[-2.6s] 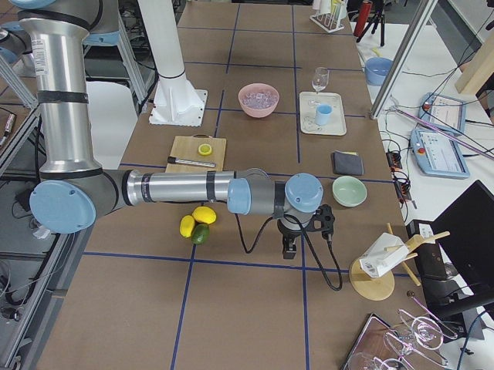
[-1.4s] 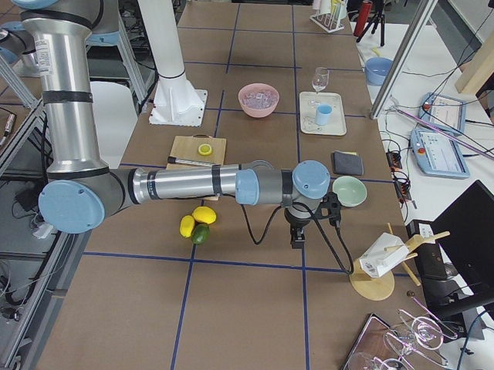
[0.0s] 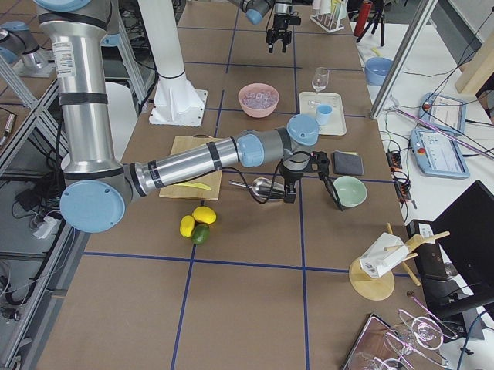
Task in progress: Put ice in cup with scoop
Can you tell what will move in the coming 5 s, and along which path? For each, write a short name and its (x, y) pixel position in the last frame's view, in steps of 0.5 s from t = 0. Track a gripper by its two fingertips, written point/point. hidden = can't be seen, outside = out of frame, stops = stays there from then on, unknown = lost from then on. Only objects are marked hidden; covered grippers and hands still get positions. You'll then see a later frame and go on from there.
metal scoop: (264, 188) (264, 188) (264, 188) (264, 188) (264, 188) (264, 188) (264, 188) (264, 188) (266, 186) (273, 181) (280, 175)
robot's right gripper: (286, 178)/(287, 201) (275, 171)/(272, 192) (257, 170)/(253, 189) (244, 180)/(240, 197) (239, 173)/(234, 189) (238, 174)/(233, 190) (242, 179)/(238, 194) (244, 180)/(240, 193) (244, 182)/(242, 187) (250, 177)/(249, 181) (260, 166)/(258, 171)

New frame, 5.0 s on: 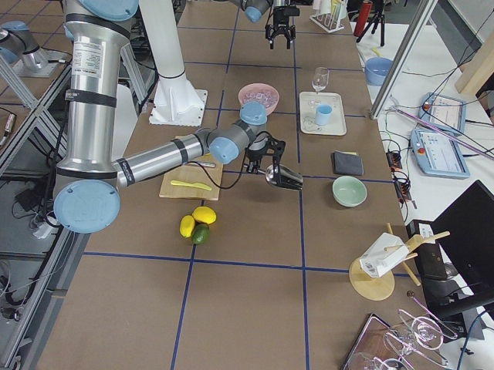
metal scoop: (279, 176) (291, 166) (303, 157) (295, 154) (287, 151) (280, 146) (275, 136) (269, 129) (264, 126) (262, 120) (260, 113)
robot's left gripper: (288, 50)/(272, 50) (288, 49)/(272, 49) (287, 49)/(272, 49) (288, 50)/(272, 50) (285, 57)/(270, 58) (275, 68)/(260, 70) (268, 78)/(253, 80) (265, 84)/(249, 86) (262, 89)/(246, 89) stops
robot's right gripper: (259, 167)/(257, 172) (273, 155)/(272, 159) (279, 156)/(279, 161) (280, 154)/(282, 159) (269, 159)/(272, 163) (260, 158)/(264, 161) (265, 144)/(269, 146) (258, 131)/(263, 132) (255, 129)/(260, 130) (252, 127)/(257, 128) (250, 119)/(255, 120)

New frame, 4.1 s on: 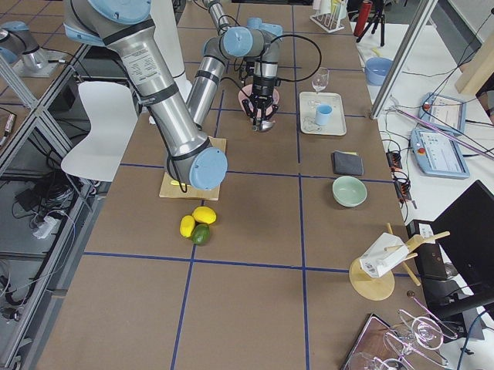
metal scoop: (263, 125) (261, 118) (259, 112) (258, 108) (258, 106) (257, 103) (257, 101) stops
robot's right gripper: (254, 129)/(259, 130) (251, 125)/(256, 126) (250, 118)/(255, 119) (251, 111)/(256, 111) (251, 108)/(256, 109) (252, 106)/(257, 107) (252, 102)/(257, 103) (251, 99)/(256, 100) (251, 98)/(256, 98) (250, 99)/(254, 99) (248, 100)/(253, 101)

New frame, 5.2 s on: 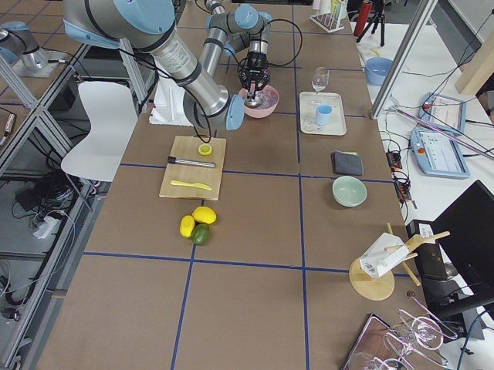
metal scoop: (253, 99) (253, 99) (254, 100) (254, 100) (256, 102) (258, 103) (260, 103) (263, 102) (263, 101) stops
robot's left gripper: (262, 92)/(246, 91) (263, 92)/(246, 91) (263, 92)/(247, 91) (264, 91)/(248, 90) (266, 90)/(249, 90) (267, 90)/(250, 89) (267, 89)/(250, 89) (267, 88)/(250, 87) (268, 87)/(252, 86) stops
robot's right gripper: (248, 100)/(253, 101) (249, 101)/(253, 101) (250, 102)/(254, 103) (251, 102)/(255, 103) (252, 105)/(257, 105) (254, 109)/(258, 109) (257, 111)/(262, 111) (259, 111)/(264, 111) stops

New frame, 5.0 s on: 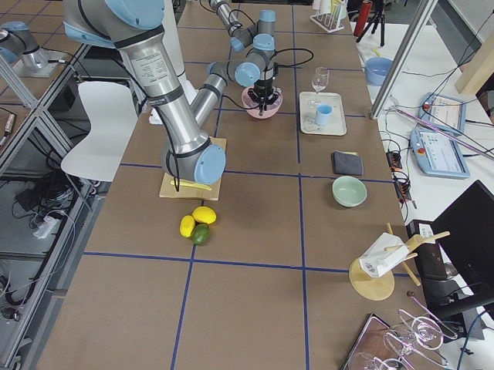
metal scoop: (264, 98) (273, 94) (281, 90) (291, 88) (303, 92) (313, 98) (318, 103) (314, 105) (310, 106) (311, 105) (310, 102)
robot's left gripper: (270, 85)/(254, 84) (274, 82)/(257, 82) (281, 75)/(265, 75) (292, 60)/(277, 63) (306, 36)/(293, 42) (306, 20)/(296, 27) (303, 13)/(294, 20) (304, 9)/(295, 16) stops
robot's right gripper: (261, 109)/(265, 109) (264, 107)/(269, 108) (270, 103)/(274, 105) (278, 102)/(282, 104) (287, 105)/(291, 107) (296, 105)/(299, 108) (299, 109)/(302, 112) (298, 111)/(301, 114) (296, 108)/(298, 110) (297, 106)/(300, 109) (295, 102)/(298, 105)

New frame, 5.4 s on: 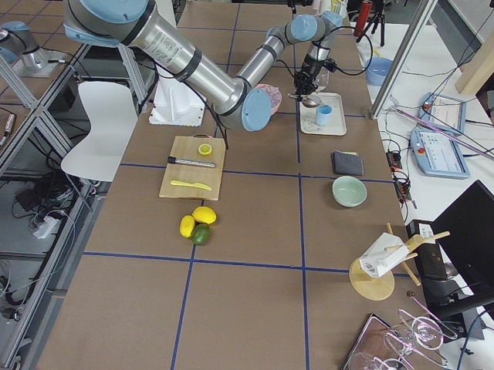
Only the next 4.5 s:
metal scoop: (309, 99) (308, 99) (308, 98) (307, 103) (303, 117) (299, 131) (292, 146) (280, 162) (267, 179) (261, 186)
robot's right gripper: (295, 99)/(298, 101) (295, 98)/(297, 100) (296, 95)/(298, 98) (296, 95)/(298, 97) (296, 98)/(298, 100) (288, 120)/(290, 122) (265, 145)/(266, 148) (251, 161)/(251, 165) (243, 176)/(243, 180) (239, 181)/(239, 185)

